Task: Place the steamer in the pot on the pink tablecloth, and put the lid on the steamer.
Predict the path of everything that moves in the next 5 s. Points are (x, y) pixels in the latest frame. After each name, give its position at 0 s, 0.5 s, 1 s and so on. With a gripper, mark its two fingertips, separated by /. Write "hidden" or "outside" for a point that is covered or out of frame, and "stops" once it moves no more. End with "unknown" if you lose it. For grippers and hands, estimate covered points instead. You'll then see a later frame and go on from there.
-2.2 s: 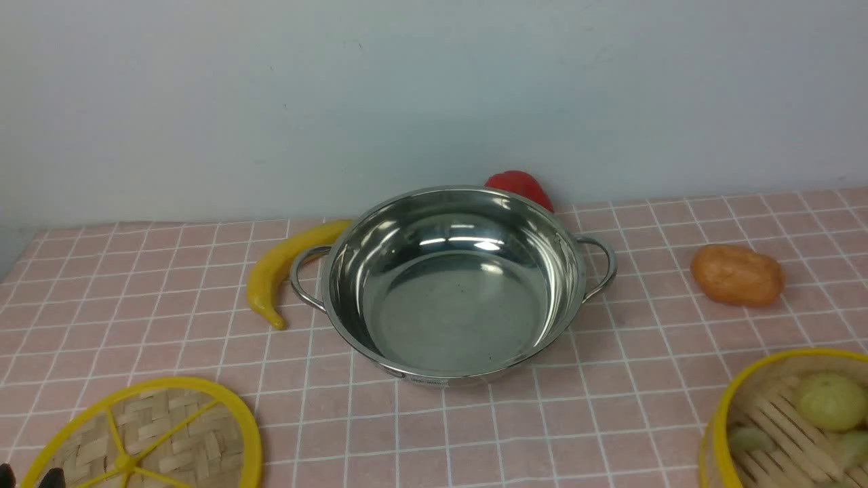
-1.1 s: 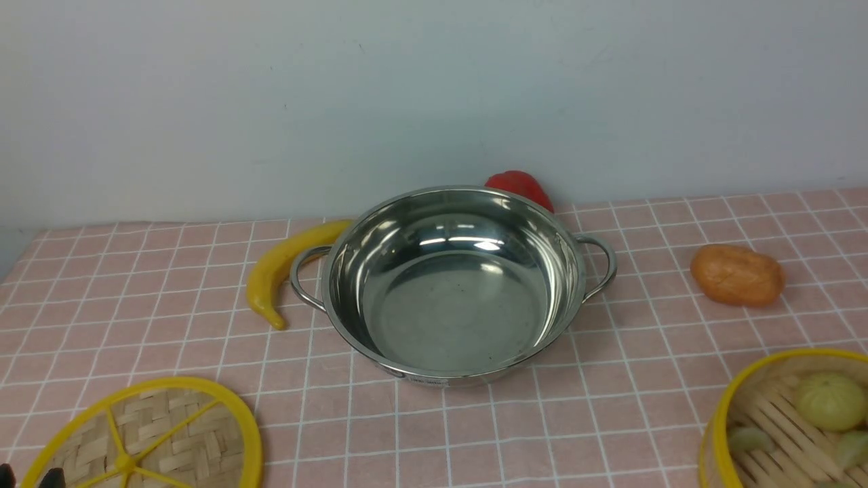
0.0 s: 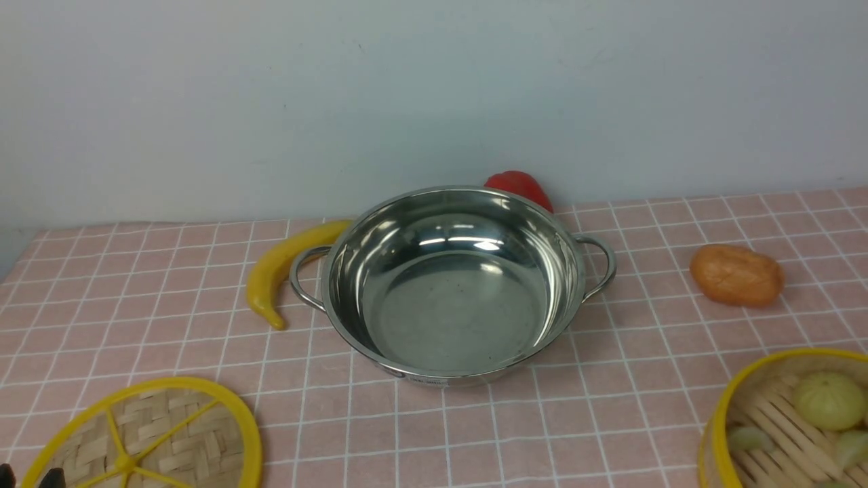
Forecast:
robot's right gripper: outside outside outside outside (805, 383)/(846, 366) (779, 231)/(815, 234) (740, 378)/(769, 365) (730, 474)/(761, 457) (786, 481)/(818, 467) (725, 481)/(753, 470) outside

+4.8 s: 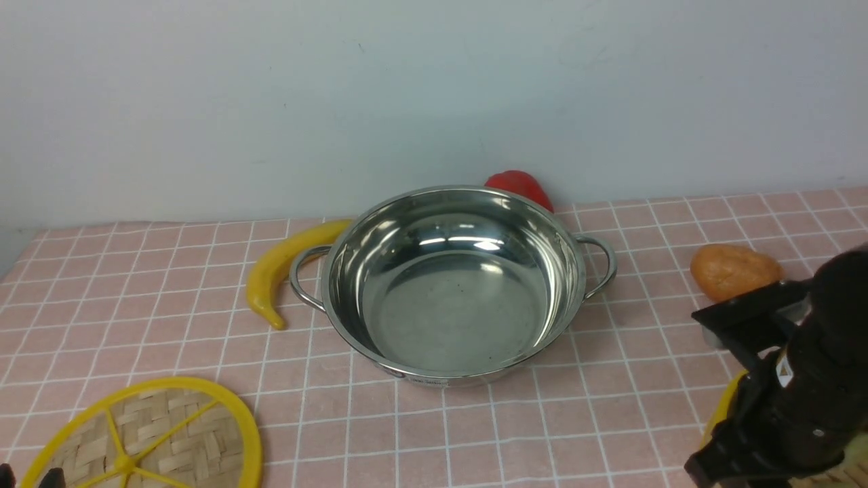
yellow-rimmed bamboo steamer with dumplings: (814, 445) (814, 435) (814, 426) (727, 288) (552, 227) (456, 257) (452, 285) stops
robot's right gripper: (731, 487)/(760, 476) outside (757, 485)/(768, 480) (771, 341)/(783, 333) (493, 279)/(496, 266) (444, 325)/(446, 313) (438, 341)/(442, 314) (442, 301)/(453, 256) (431, 306)/(442, 280) (453, 122)/(453, 122) (441, 44)/(443, 43)

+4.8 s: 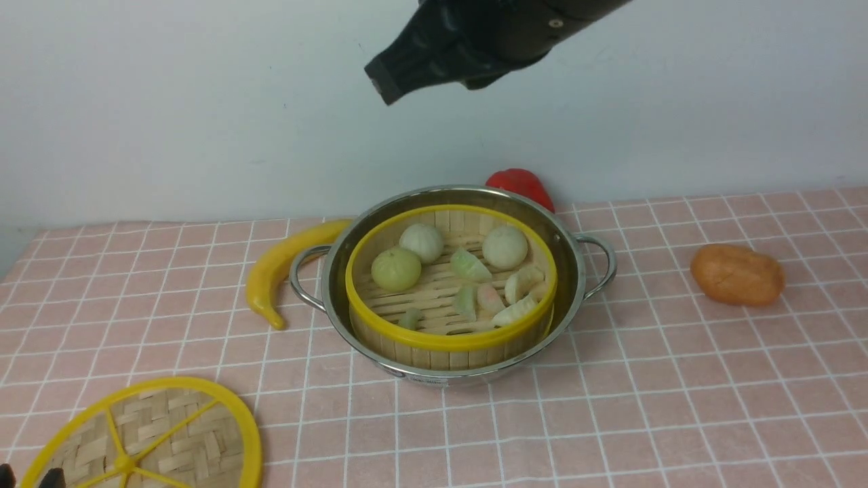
robot's left gripper: (13, 478)/(59, 483) (13, 478)/(59, 483) (13, 478)/(59, 483) (13, 478)/(59, 483) (13, 478)/(59, 483) (13, 478)/(59, 483) (13, 477)/(59, 483) outside outside (29, 436)/(69, 439) (104, 444)/(137, 445)
robot's right gripper: (438, 51)/(439, 51) (583, 76)/(590, 72) outside outside outside stops

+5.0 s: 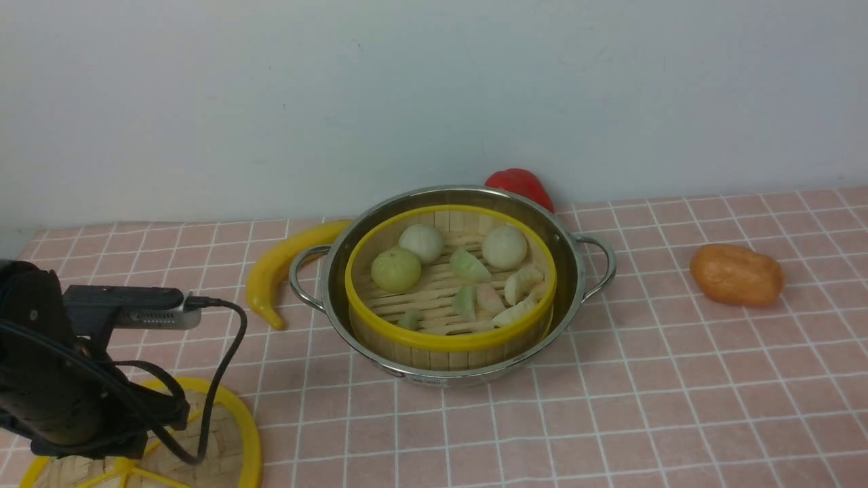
woven bamboo lid with yellow spokes: (136, 466) (136, 466) (136, 466) (121, 368) (158, 267) (365, 186) (406, 214) (440, 239) (443, 249) (445, 259) (449, 266)
robot's left gripper: (104, 444)/(137, 445) (98, 439)/(131, 435) (110, 469)/(142, 464) (109, 461)/(126, 458) (113, 222)/(130, 224) (361, 151)/(371, 161) (413, 207)/(422, 216) (426, 206)/(435, 215) (428, 218)/(437, 227) (434, 219)/(442, 228) (439, 227)/(447, 236)

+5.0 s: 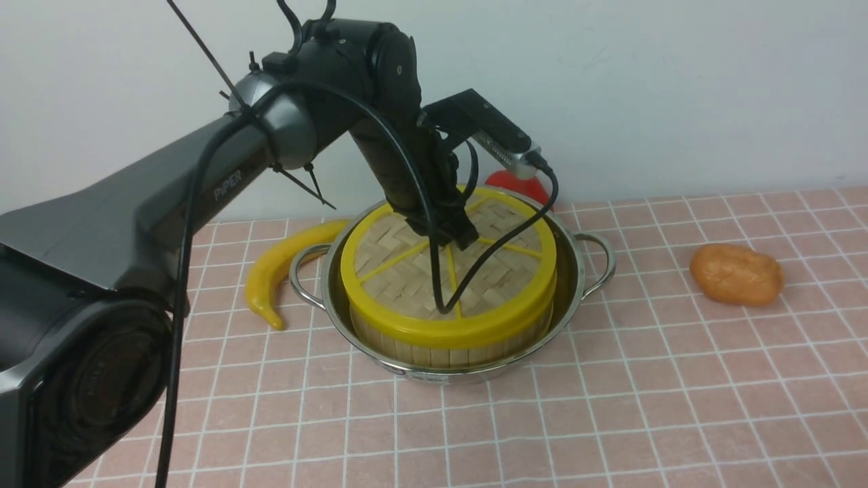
robot's left gripper: (439, 227)/(447, 236) (440, 224)/(449, 233) (440, 223)/(448, 232) (444, 220)/(452, 230) (445, 219)/(453, 229) (428, 189)/(453, 218) outside outside outside (82, 422)/(89, 423) outside

